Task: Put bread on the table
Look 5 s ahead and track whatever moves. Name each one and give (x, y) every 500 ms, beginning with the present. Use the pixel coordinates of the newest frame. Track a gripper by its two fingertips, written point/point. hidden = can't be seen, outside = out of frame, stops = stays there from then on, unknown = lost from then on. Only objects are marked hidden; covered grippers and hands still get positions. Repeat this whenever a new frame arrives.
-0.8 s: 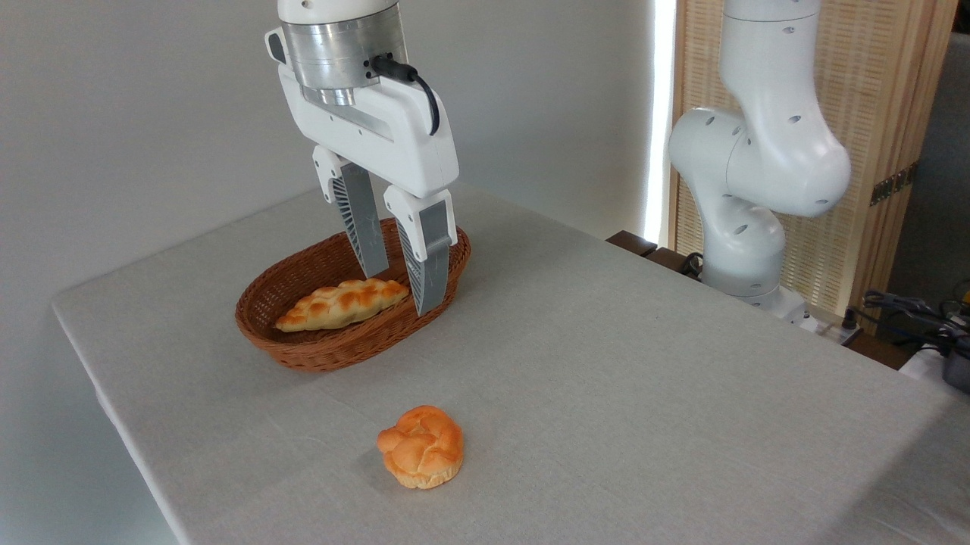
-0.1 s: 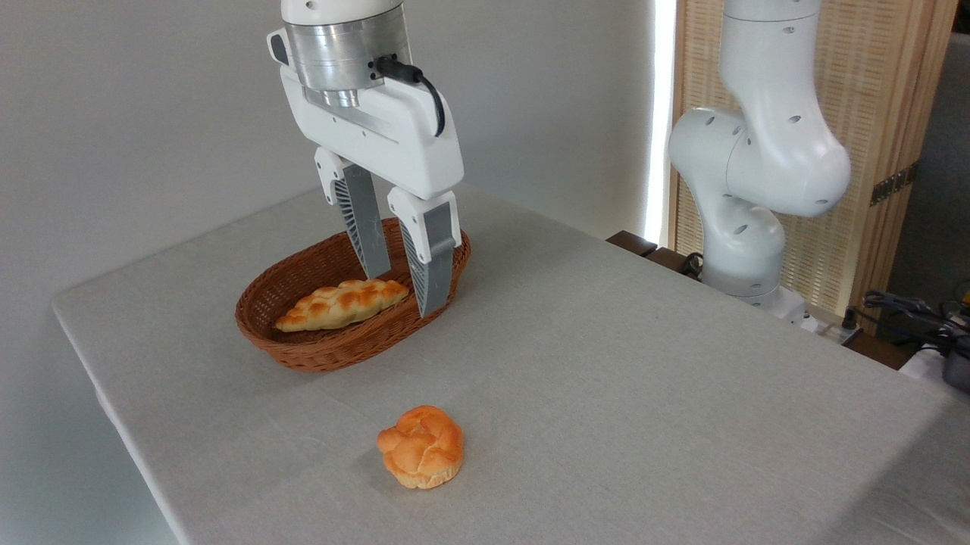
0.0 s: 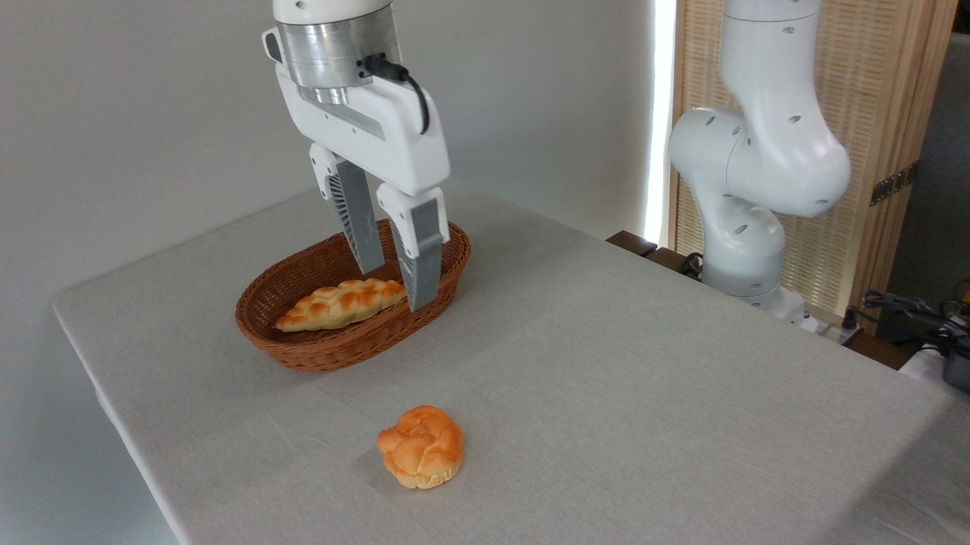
long braided bread loaf: (343, 306) (343, 306) (343, 306) (343, 306) (342, 305) (342, 296) (375, 278) (509, 359) (524, 372) stops
robot gripper: (371, 269)/(420, 309) (325, 242)/(357, 285) (327, 260)/(349, 299) (334, 287)/(353, 324) (337, 297)/(351, 325) (340, 295)/(350, 312) (371, 277)/(382, 292) (500, 354)/(515, 371) (518, 371)/(538, 388) (504, 353)/(539, 382) (462, 314)/(509, 348)

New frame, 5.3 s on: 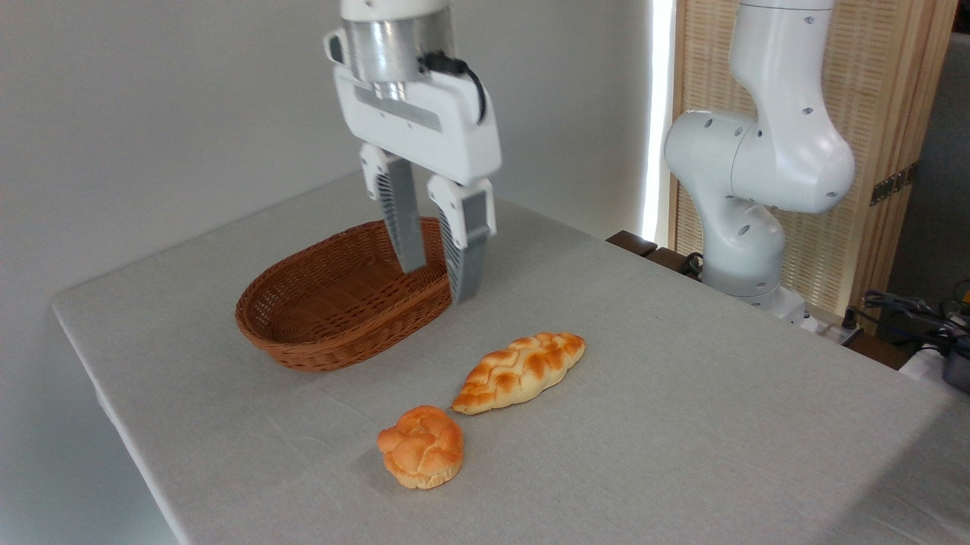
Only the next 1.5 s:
robot gripper: (412, 271)/(462, 301) (364, 248)/(411, 282) (370, 265)/(421, 299) (376, 282)/(432, 316)

